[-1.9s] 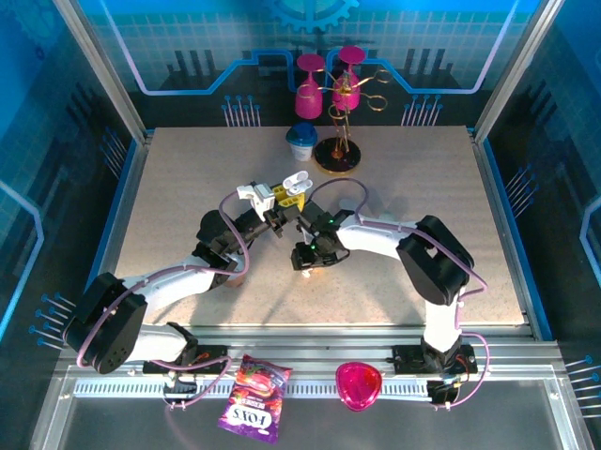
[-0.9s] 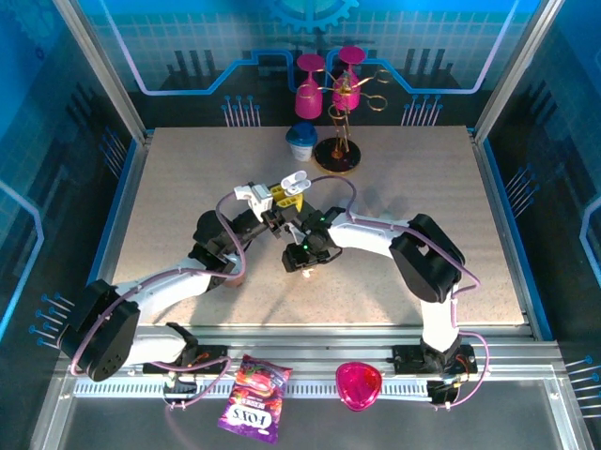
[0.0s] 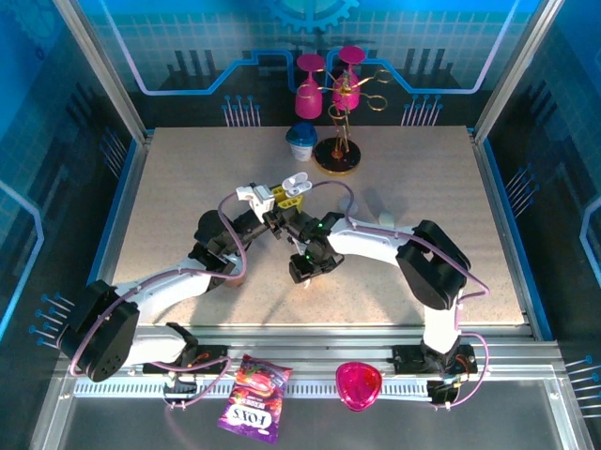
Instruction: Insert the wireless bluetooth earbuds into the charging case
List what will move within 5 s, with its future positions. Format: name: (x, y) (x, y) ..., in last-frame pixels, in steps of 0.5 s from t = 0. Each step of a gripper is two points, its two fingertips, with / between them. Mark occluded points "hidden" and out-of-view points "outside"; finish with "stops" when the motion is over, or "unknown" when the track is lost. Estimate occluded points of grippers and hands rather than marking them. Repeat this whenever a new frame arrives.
white earbud charging case: (297, 185) (296, 184) (291, 180) (292, 181) (295, 183) (299, 185) (306, 187) (313, 191) (316, 196) stops
white wireless earbud: (306, 282) (306, 282) (307, 282) (311, 280) (327, 270) (349, 253) hidden hidden hidden hidden hidden
robot's left gripper: (298, 189)/(302, 195) (298, 189)/(302, 194) (293, 185)/(298, 190) (293, 185)/(298, 190) (295, 187)/(300, 192) (300, 190)/(304, 195) (307, 195)/(312, 199) (314, 194)/(317, 199) (317, 202)/(320, 206) stops
robot's right gripper: (300, 279)/(313, 274) (302, 278)/(313, 273) (303, 281)/(314, 277) (304, 281)/(311, 278) (321, 269)/(329, 268) (348, 244)/(357, 243) (346, 219)/(355, 218) (331, 196)/(340, 194) (325, 188)/(334, 185) (324, 190)/(333, 187) (321, 192)/(331, 189)

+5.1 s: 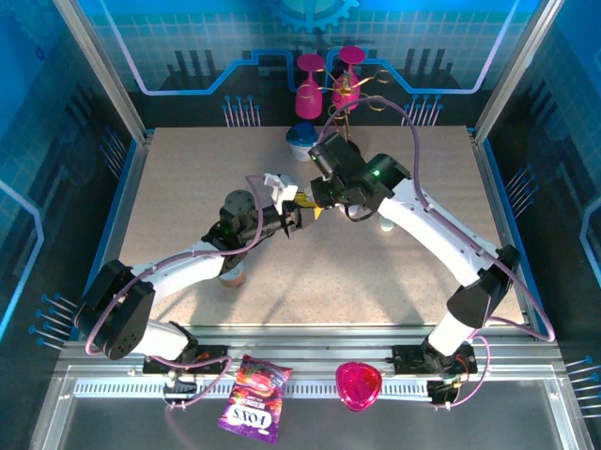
robot's right gripper: (321, 193)/(332, 190) (319, 195)/(333, 191) (335, 189)/(354, 189) (334, 186)/(348, 188) (331, 187)/(345, 189) (328, 191)/(342, 193) (332, 191)/(347, 191) (327, 198)/(342, 198) (334, 194)/(351, 194) (323, 201)/(343, 198) (330, 200)/(350, 197)

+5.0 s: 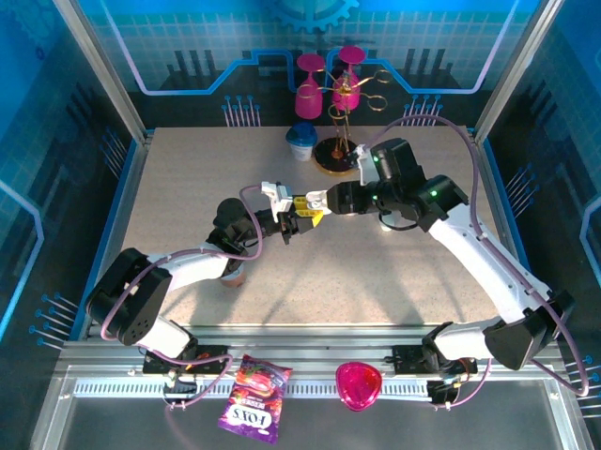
robot's right gripper: (330, 199)/(350, 197) (326, 203)/(347, 199) (330, 202)/(349, 198) (323, 193)/(337, 190) (321, 198)/(333, 195) (316, 201)/(326, 197) (315, 201)/(334, 194) (328, 202)/(348, 197) (334, 202)/(355, 198) stops

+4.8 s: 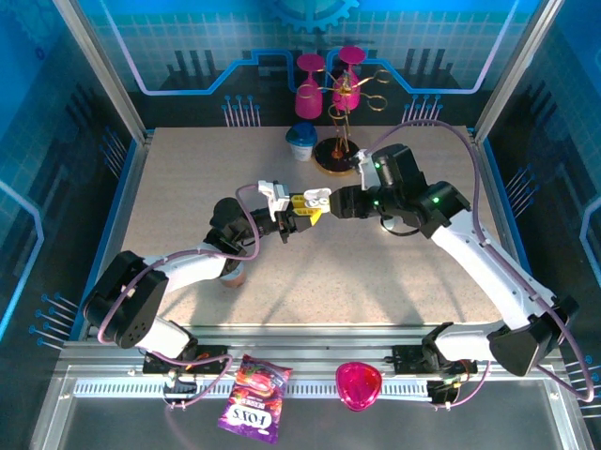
white earbud charging case: (317, 200) (316, 199) (316, 198) (316, 198) (316, 201) (316, 205) (314, 207) (310, 206) (306, 205) (301, 210) (295, 220)
robot's left gripper: (319, 203)/(321, 209) (318, 202)/(320, 208) (318, 201)/(320, 207) (317, 201)/(319, 207) (317, 202)/(319, 208) (316, 208)/(318, 215) (316, 209)/(318, 216) (314, 206)/(316, 212) (312, 196)/(315, 200) (298, 216)/(302, 217) (293, 221)/(298, 221)
robot's right gripper: (332, 203)/(351, 200) (331, 199)/(349, 196) (324, 202)/(343, 198) (327, 200)/(347, 196) (328, 198)/(348, 196) (322, 186)/(343, 186) (320, 193)/(343, 193) (326, 208)/(346, 200) (326, 224)/(344, 205) (326, 237)/(351, 212) (328, 231)/(355, 208)

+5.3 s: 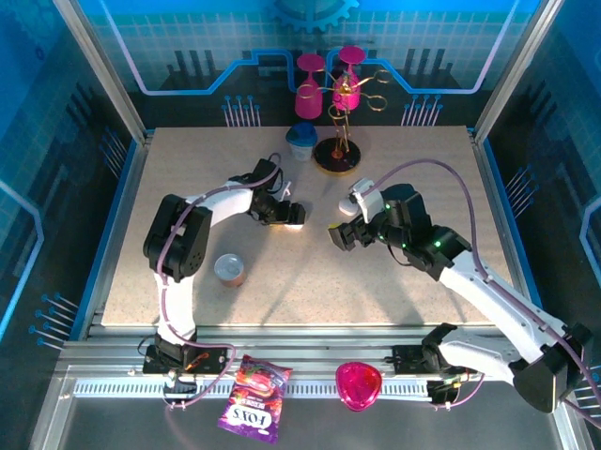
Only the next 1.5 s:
robot's left gripper: (282, 222)/(301, 222) (253, 199)/(282, 205) (198, 215)/(231, 217) (197, 213)/(228, 213)
robot's right gripper: (333, 226)/(361, 204) (371, 208)/(405, 200) (395, 214)/(428, 212) (390, 212)/(421, 208)

